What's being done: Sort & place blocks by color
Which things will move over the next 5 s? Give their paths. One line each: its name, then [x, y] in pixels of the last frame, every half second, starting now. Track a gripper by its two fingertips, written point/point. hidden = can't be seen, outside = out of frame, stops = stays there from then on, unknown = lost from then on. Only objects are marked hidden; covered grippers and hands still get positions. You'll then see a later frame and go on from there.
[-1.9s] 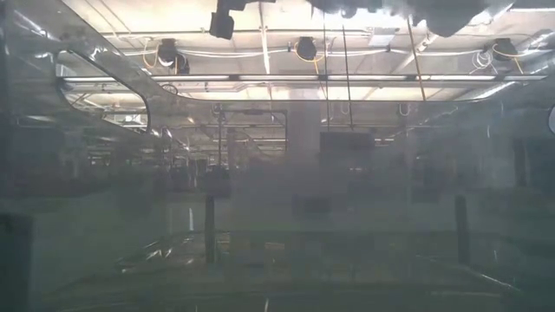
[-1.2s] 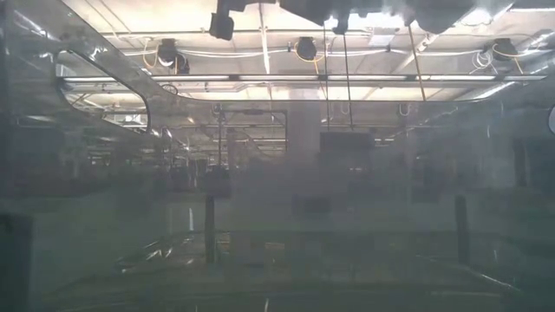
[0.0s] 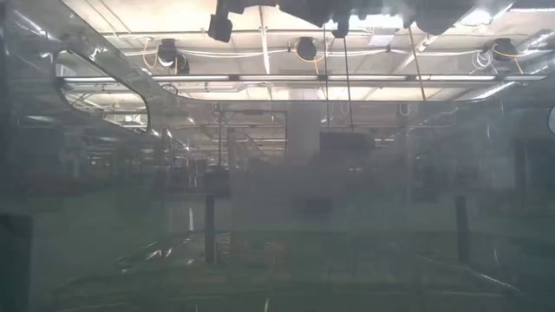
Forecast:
robot's left gripper: [275, 1]/outside [271, 19]/outside [272, 31]/outside [263, 70]/[277, 48] [155, 134]/[171, 128] [49, 146]/[67, 150] [18, 184]/[60, 189] [12, 211]/[56, 212] [73, 191]/[93, 189] [204, 101]/[216, 95] [256, 70]/[263, 63]
robot's right gripper: [276, 2]/[279, 5] [295, 19]/[297, 21] [336, 63]/[337, 68] [344, 121]/[345, 127] [343, 121]/[347, 134] [341, 117]/[348, 137] [340, 116]/[348, 136] [339, 116]/[347, 136] [336, 117]/[346, 137] [282, 73]/[293, 98] [274, 46]/[283, 80]

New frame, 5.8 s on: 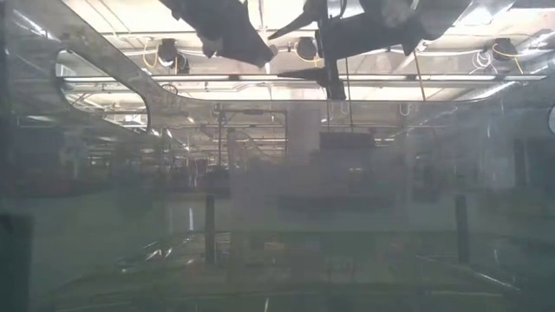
pale block: [271, 54] [276, 69] [279, 78] [283, 78] [286, 88] hidden hidden hidden hidden hidden hidden
robot's left gripper: [265, 63]/[270, 59] [269, 74]/[273, 72] [277, 82]/[282, 80] [282, 76]/[286, 76] [280, 69]/[289, 69] [265, 81]/[279, 80] [228, 119]/[247, 116] [166, 148]/[188, 148] [156, 158]/[182, 156] [144, 157]/[174, 153] [112, 183]/[144, 182]
robot's right gripper: [270, 42]/[278, 76] [271, 48]/[280, 79] [274, 63]/[286, 93] [278, 73]/[284, 88] [283, 85]/[285, 89] [304, 116]/[306, 119] [316, 128]/[319, 131] [322, 138]/[327, 143] [311, 123]/[321, 136] [298, 67]/[304, 88] outside/[321, 14]

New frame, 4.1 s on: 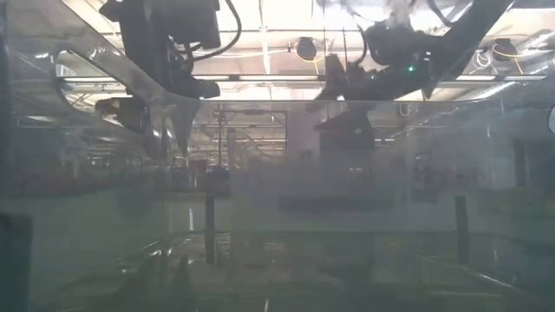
teal block: hidden hidden hidden hidden hidden hidden [257, 49] [276, 8] [278, 2] [279, 1] [290, 9]
robot's left gripper: [154, 158]/[181, 155] [143, 157]/[173, 154] [119, 186]/[152, 183] [127, 191]/[161, 186] [127, 201]/[145, 200] [180, 165]/[196, 158] [267, 46]/[274, 30] [278, 15]/outside [283, 2]/outside [283, 1]/outside [282, 12]/outside
robot's right gripper: [305, 112]/[315, 127] [300, 49]/[305, 73] outside/[323, 12] outside/[326, 22] outside/[327, 28] [335, 37]/[338, 64] [307, 3]/[305, 27] outside/[291, 15] outside outside/[262, 3] outside/[267, 10]

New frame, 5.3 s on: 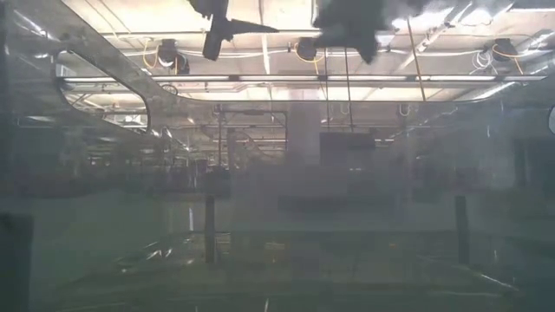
robot's left gripper: [278, 29]/outside [231, 113]/[248, 98] [222, 124]/[235, 112] [123, 117]/[134, 103] outside outside outside outside outside outside outside
robot's right gripper: [313, 30]/[315, 43] outside/[536, 34] outside outside outside outside outside outside outside outside outside

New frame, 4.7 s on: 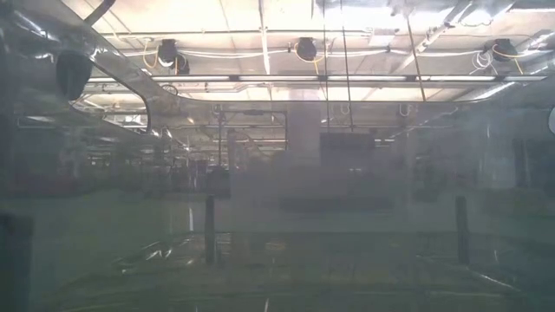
robot's left gripper: outside outside outside [24, 224]/[38, 222] [129, 174]/[140, 169] [146, 148]/[132, 149] [159, 169]/[144, 172] [160, 191]/[144, 197] [173, 188]/[158, 194] [124, 183]/[117, 185] [136, 189]/[105, 200]
robot's right gripper: outside outside outside outside outside outside/[536, 27] [462, 21]/[443, 59] [430, 28]/[419, 61] [424, 26]/[414, 59] [415, 29]/[407, 61] [396, 43]/[393, 70]

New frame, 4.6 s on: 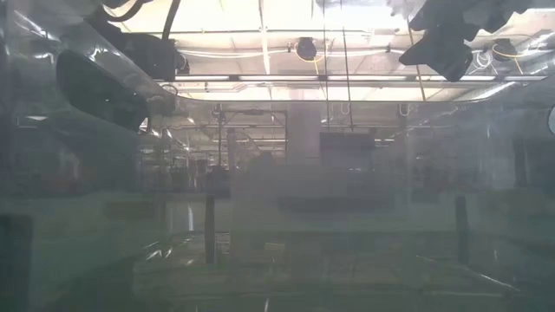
robot's left gripper: [125, 184]/[113, 187] [143, 188]/[114, 200] [146, 206]/[122, 216] [135, 203]/[130, 205] [212, 81]/[212, 77] outside outside [285, 2]/outside [286, 7]/outside outside [281, 29]/[284, 16]
robot's right gripper: [411, 33]/[404, 63] [396, 42]/[393, 70] [393, 38]/[392, 67] [382, 29]/[382, 58] [348, 29]/[351, 53] outside/[294, 12] outside/[278, 29] [269, 4]/[271, 22] [277, 0]/[277, 8] outside/[324, 5] outside

